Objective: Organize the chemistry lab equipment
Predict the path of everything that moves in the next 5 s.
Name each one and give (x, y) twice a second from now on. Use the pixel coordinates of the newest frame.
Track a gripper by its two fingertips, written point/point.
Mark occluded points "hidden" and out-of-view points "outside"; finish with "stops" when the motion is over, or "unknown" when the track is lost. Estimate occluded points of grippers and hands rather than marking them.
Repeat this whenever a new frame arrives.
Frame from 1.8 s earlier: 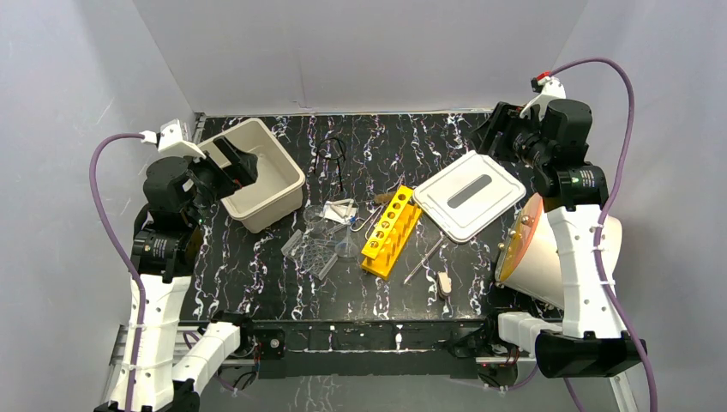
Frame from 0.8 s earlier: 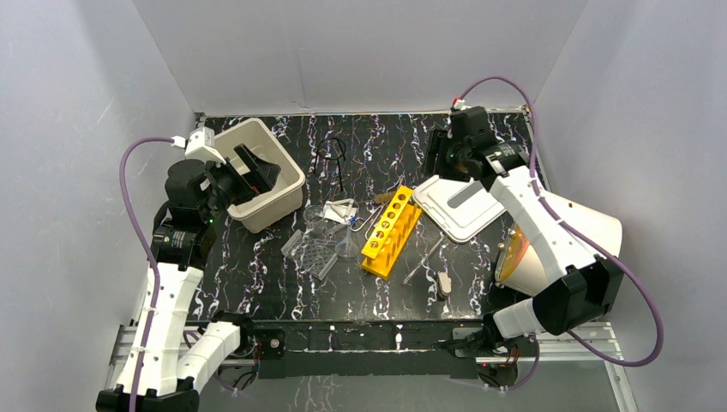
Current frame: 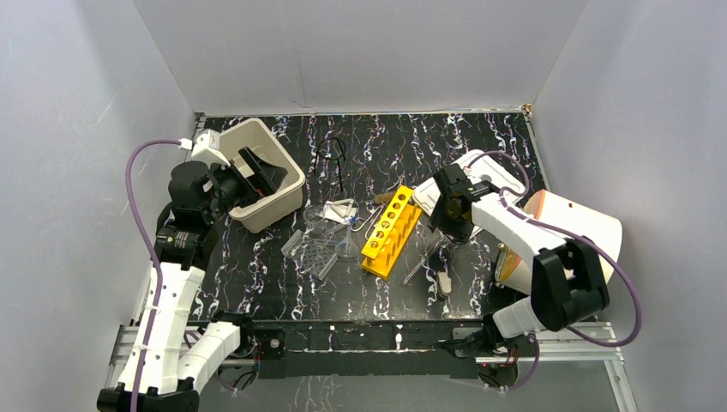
clear glass test tube: (424, 259) (423, 259) (423, 259) (423, 259) (421, 250) (415, 233) (408, 223) (405, 220) (402, 217) (393, 204) (387, 196)
robot's left gripper: (258, 181)/(285, 169) (265, 179)/(291, 170) (268, 180)/(293, 171) (272, 182)/(297, 173) (277, 186)/(300, 180) (317, 205)/(339, 200) (385, 234)/(407, 234) (402, 235)/(407, 235) (402, 232)/(406, 234) (383, 215)/(386, 216) (378, 215)/(380, 217)
robot's right gripper: (436, 230)/(454, 238) (432, 235)/(446, 243) (437, 242)/(445, 247) (438, 241)/(443, 245) (434, 233)/(439, 236) (432, 200)/(437, 203) (421, 195)/(425, 199) (412, 193)/(416, 197) (401, 186)/(418, 199) (394, 172)/(404, 185) (395, 176)/(400, 184)

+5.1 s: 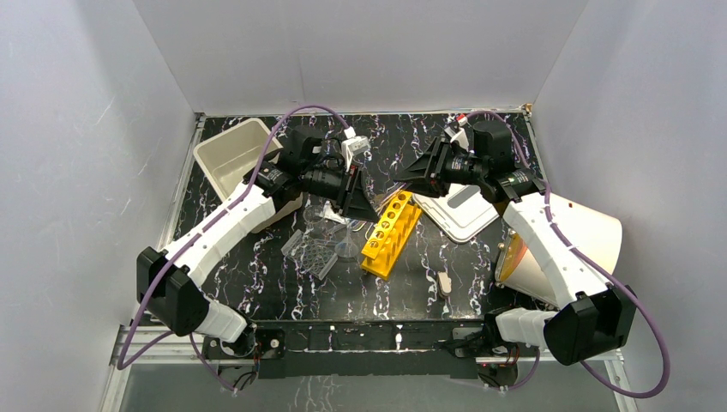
clear glass test tube: (386, 196) (386, 196) (386, 195) (384, 195) (384, 194) (384, 193) (386, 192) (400, 180) (404, 179) (405, 185) (408, 194)
robot's left gripper: (377, 217)/(379, 219) (376, 216)/(378, 218) (377, 214)/(379, 216) (374, 212)/(376, 214) (374, 212)/(376, 214) (374, 210)/(376, 212) (358, 196)/(379, 206) (327, 200)/(357, 199) (314, 200)/(347, 197) (308, 194)/(341, 190) (308, 197)/(341, 193)
robot's right gripper: (394, 177)/(399, 184) (393, 178)/(398, 187) (394, 176)/(398, 184) (393, 181)/(396, 187) (393, 179)/(395, 183) (393, 177)/(395, 181) (396, 172)/(399, 175) (421, 149)/(427, 149) (405, 162)/(410, 161) (402, 171)/(408, 170) (406, 188)/(411, 187)

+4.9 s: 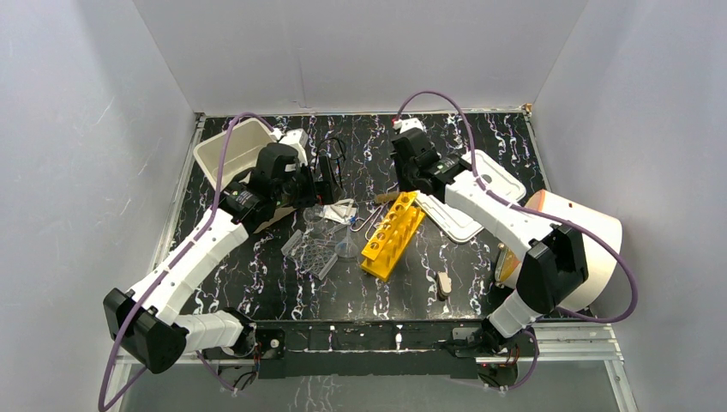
black wire tripod stand: (329, 162) (329, 162) (329, 162) (329, 162) (329, 162) (329, 162) (330, 162) (331, 156) (295, 124) (259, 123) (249, 151)
robot's left gripper: (308, 194)/(341, 191) (308, 196)/(341, 193) (306, 195)/(339, 192) (302, 193)/(336, 187) (292, 192)/(322, 181) (298, 161)/(318, 150) (307, 155)/(323, 146) (322, 154)/(324, 153) (319, 134)/(320, 133) (240, 96)/(242, 94) (236, 141)/(237, 140)
robot's right gripper: (404, 181)/(409, 180) (407, 187)/(412, 187) (400, 189)/(421, 187) (390, 158)/(414, 157) (348, 167)/(368, 166) (356, 158)/(377, 157) (383, 136)/(404, 138) (382, 147)/(402, 149) (378, 142)/(398, 143) (373, 140)/(393, 141) (367, 141)/(386, 141)

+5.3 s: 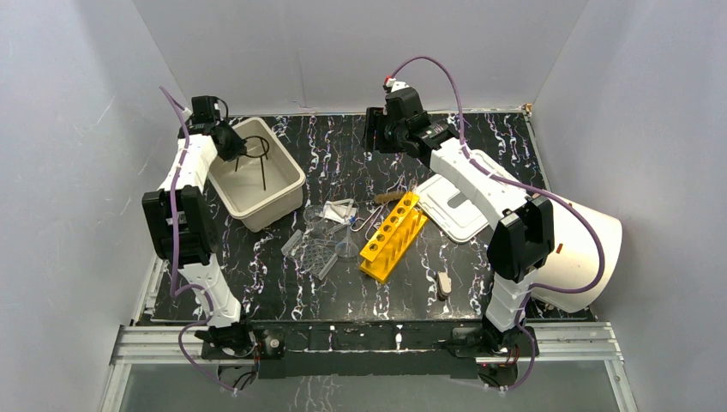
robot's left gripper: (243, 152)/(244, 151) (244, 142)/(246, 141) (230, 143)/(250, 126) (225, 126)/(253, 109) (295, 156)/(323, 158) (299, 189)/(331, 190) (302, 206)/(334, 207) (302, 217)/(331, 218) (305, 220)/(329, 222) (309, 215)/(328, 218) (311, 191)/(331, 195)
robot's right gripper: (363, 144)/(382, 144) (361, 141)/(380, 141) (359, 135)/(379, 135) (353, 148)/(375, 145) (367, 146)/(390, 145) (403, 138)/(426, 144) stops

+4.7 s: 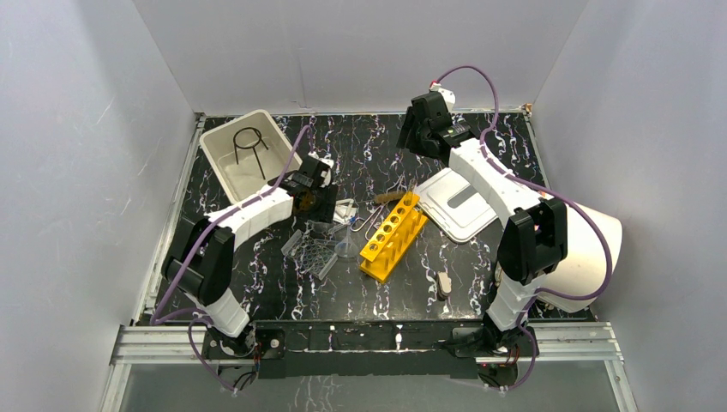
small clear glass beaker: (315, 215) hidden hidden hidden hidden hidden (274, 174) stops
robot's left gripper: (310, 215)/(328, 219) (311, 175)/(331, 179) (278, 140)/(300, 139) (254, 155)/(273, 150) (262, 176)/(280, 171) (265, 175)/(282, 170) (261, 169)/(284, 162) (244, 150)/(277, 139) (248, 154)/(281, 143) (254, 157)/(287, 146) (256, 158)/(288, 147)
robot's right gripper: (402, 143)/(424, 149) (403, 142)/(424, 148) (401, 143)/(422, 149) (397, 139)/(418, 145) (394, 139)/(415, 145) (392, 139)/(412, 145) (389, 137)/(411, 143) (373, 145)/(396, 146) (340, 193)/(358, 190) (348, 199)/(366, 200) (357, 196)/(373, 202)

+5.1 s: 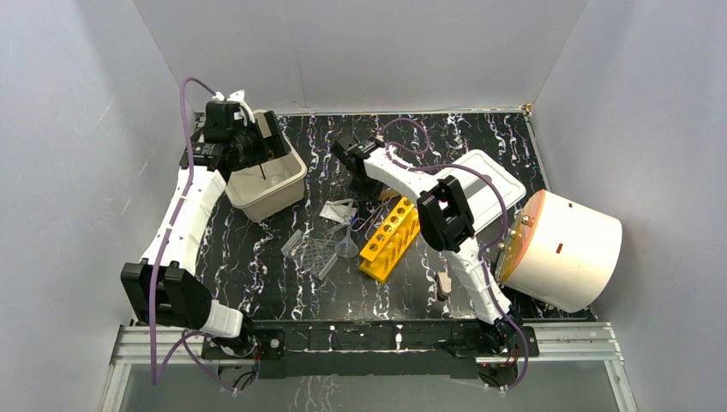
brown test tube brush: (386, 196) hidden hidden (336, 126) (334, 120) (324, 115) hidden hidden hidden hidden (236, 178)
robot's left gripper: (257, 158)/(289, 148) (257, 158)/(289, 148) (266, 156)/(296, 146) (304, 158)/(323, 147) (333, 158)/(339, 153) (331, 156)/(332, 155) (276, 159)/(277, 159) (241, 185)/(242, 184) (242, 192)/(244, 191) (239, 190)/(244, 188) (238, 160)/(256, 151)
robot's right gripper: (364, 195)/(375, 200) (367, 196)/(367, 196) (363, 181)/(363, 181) (341, 138)/(341, 138) (330, 136)/(330, 136) (324, 135)/(337, 139) (328, 128)/(344, 132) (329, 134)/(345, 138) (329, 134)/(345, 138) (329, 135)/(345, 138) (331, 148)/(350, 148)

